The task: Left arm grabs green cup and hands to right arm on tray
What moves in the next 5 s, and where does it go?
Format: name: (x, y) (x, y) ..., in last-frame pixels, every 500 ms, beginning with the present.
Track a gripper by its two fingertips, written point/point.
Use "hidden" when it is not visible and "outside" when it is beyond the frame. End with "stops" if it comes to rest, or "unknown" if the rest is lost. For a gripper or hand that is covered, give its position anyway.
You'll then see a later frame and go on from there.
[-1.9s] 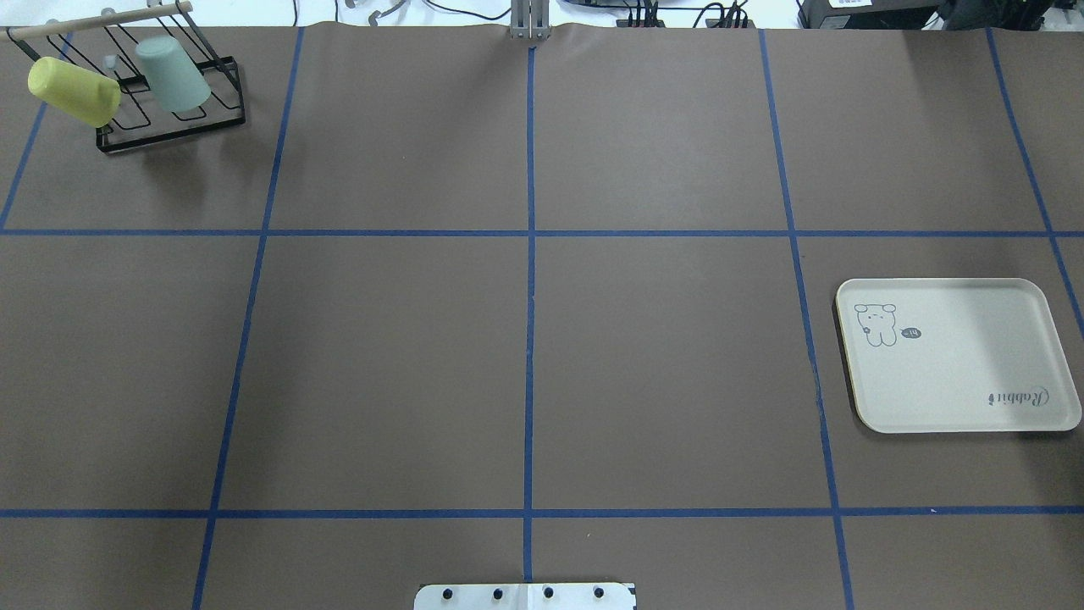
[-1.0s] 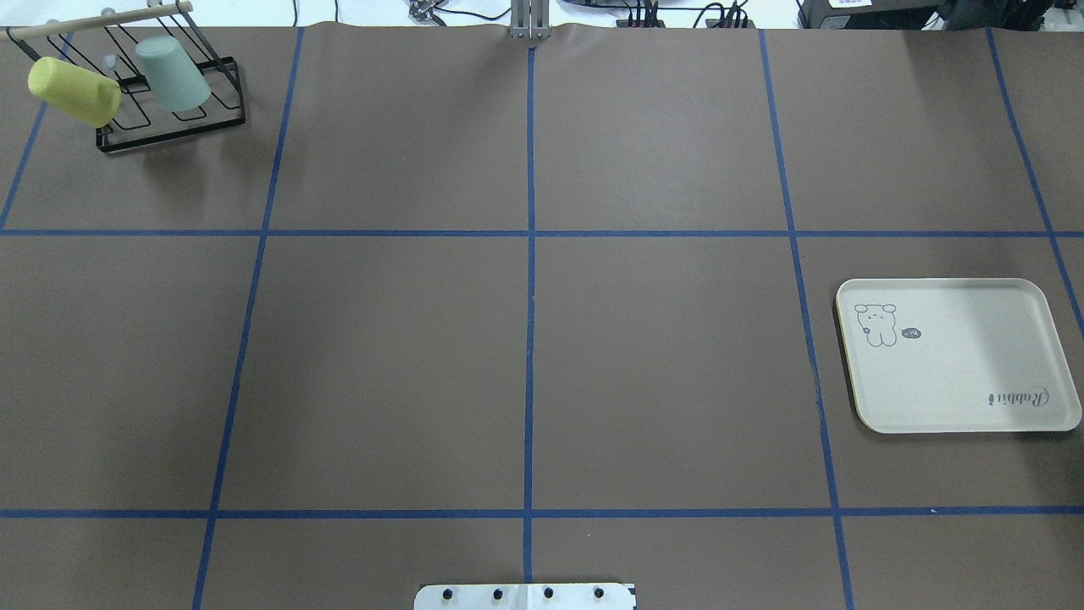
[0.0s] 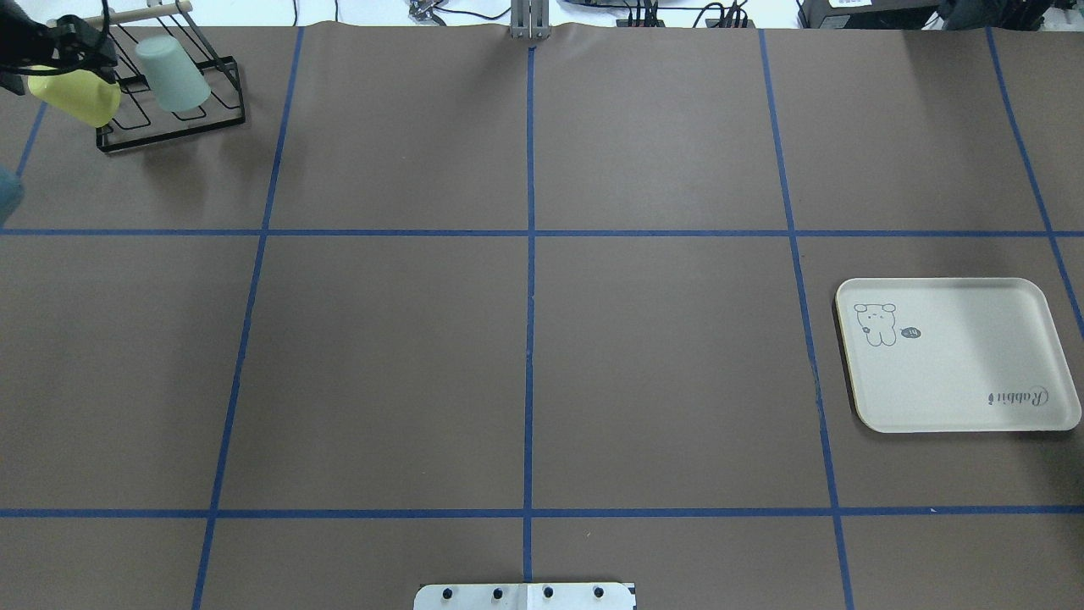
pale green cup: (173, 73) (173, 73) (173, 73) (173, 73) (173, 73) (174, 73) (176, 75) (173, 75) (171, 71) (163, 55) (154, 39)
robot's left gripper: (36, 83)/(118, 73) (121, 51)/(189, 38) (124, 54)/(189, 42) (126, 57)/(190, 45) (132, 55)/(191, 44) (139, 62)/(196, 52) (142, 67)/(193, 58) (130, 61)/(182, 52) (128, 58)/(180, 49) (132, 59)/(182, 50) (127, 40)/(171, 31)

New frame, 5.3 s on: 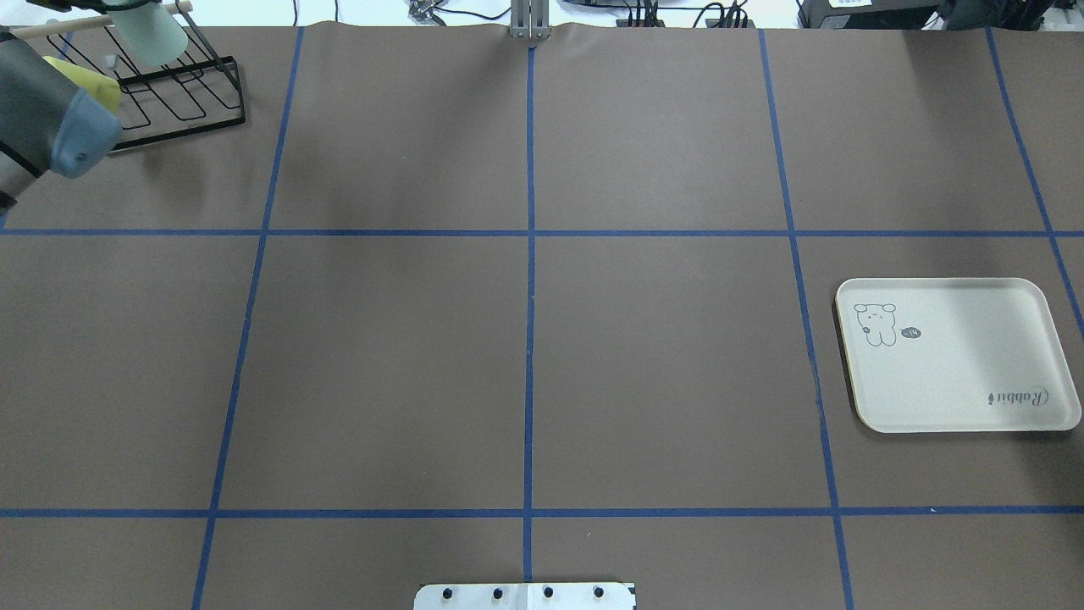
pale green cup: (149, 29) hidden hidden hidden (307, 26) (405, 21) (448, 15) (470, 32) (491, 50) (525, 95) (567, 153)
robot's left gripper: (105, 5)/outside outside outside outside (298, 61)/outside (391, 39)/outside (433, 55)/outside (462, 91)/(447, 15) (470, 100)/(456, 24) (507, 151)/(498, 78) (535, 192)/(529, 119)
robot's right gripper: outside outside (1079, 96)/outside (944, 35)/(996, 61) (848, 9)/(877, 65) (790, 25)/(810, 86) (720, 28)/(739, 96) (647, 58)/(666, 124) (633, 70)/(649, 134) (628, 75)/(644, 137) (621, 83)/(638, 142)

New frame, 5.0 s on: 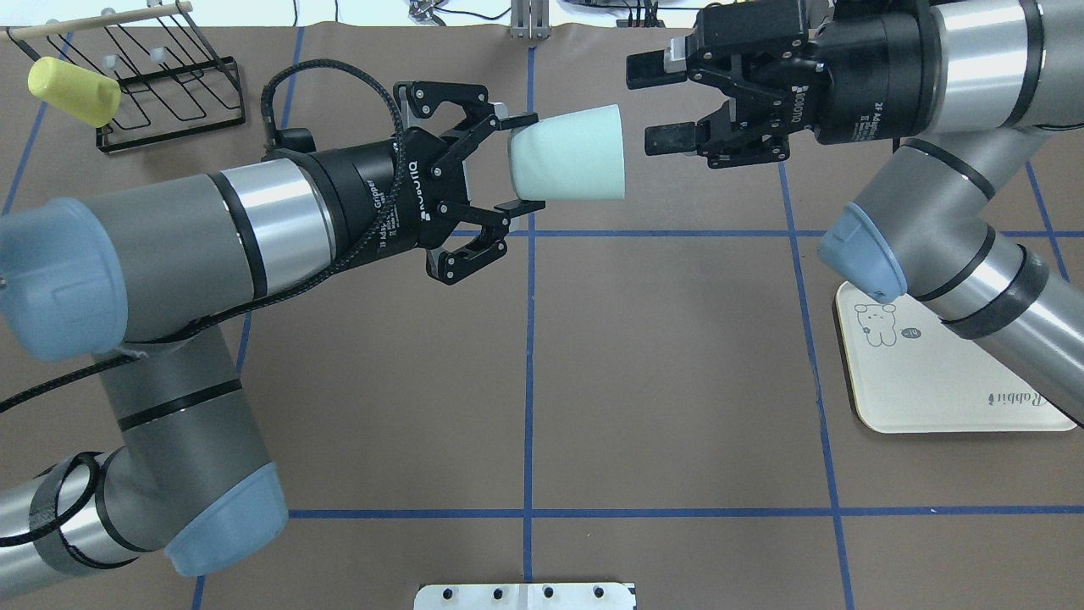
pale green cup: (569, 156) (574, 164) (580, 172) (585, 180) (590, 179) (593, 178) (589, 169) (588, 164) (614, 130) (748, 76) (874, 85)
robot's left gripper: (536, 194)/(530, 121) (549, 216)/(544, 144) (552, 218)/(547, 145) (552, 219)/(547, 147) (556, 220)/(551, 147) (558, 220)/(553, 147) (557, 225)/(552, 146) (549, 239)/(544, 131) (544, 247)/(543, 142) (505, 264)/(540, 189) (404, 218)/(467, 175)
robot's right gripper: (621, 84)/(638, 143) (609, 89)/(625, 143) (598, 102)/(616, 155) (595, 106)/(612, 153) (592, 114)/(605, 152) (590, 123)/(601, 151) (593, 134)/(596, 142) (597, 138)/(599, 141) (633, 93)/(634, 96) (755, 46)/(756, 47) (901, 60)/(902, 60)

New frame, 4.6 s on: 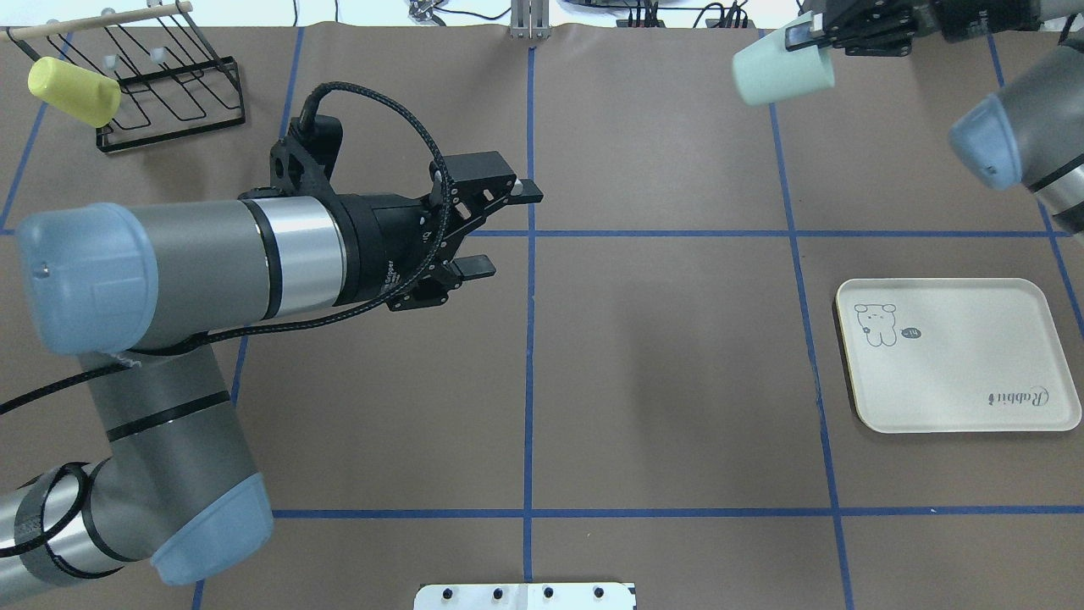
pale green cup: (783, 66) (896, 90) (992, 115) (1026, 175) (1021, 256) (1009, 318) (995, 339) (987, 354) stops
robot's left gripper: (491, 260)/(533, 193) (376, 204)/(442, 165) (244, 162)/(324, 138) (124, 148)/(209, 135) (73, 145)/(160, 134) (71, 146)/(159, 135) (71, 146)/(158, 135) (71, 147)/(158, 135) (54, 145)/(143, 136) outside outside
robot's right gripper: (788, 44)/(789, 46) (918, 69)/(919, 69) (977, 117)/(979, 116) (1013, 199)/(1015, 198) (1001, 287)/(1003, 286) (974, 324)/(976, 323) (962, 338)/(964, 337) (950, 338)/(974, 323) (1005, 279)/(1067, 252) (1072, 236)/outside outside

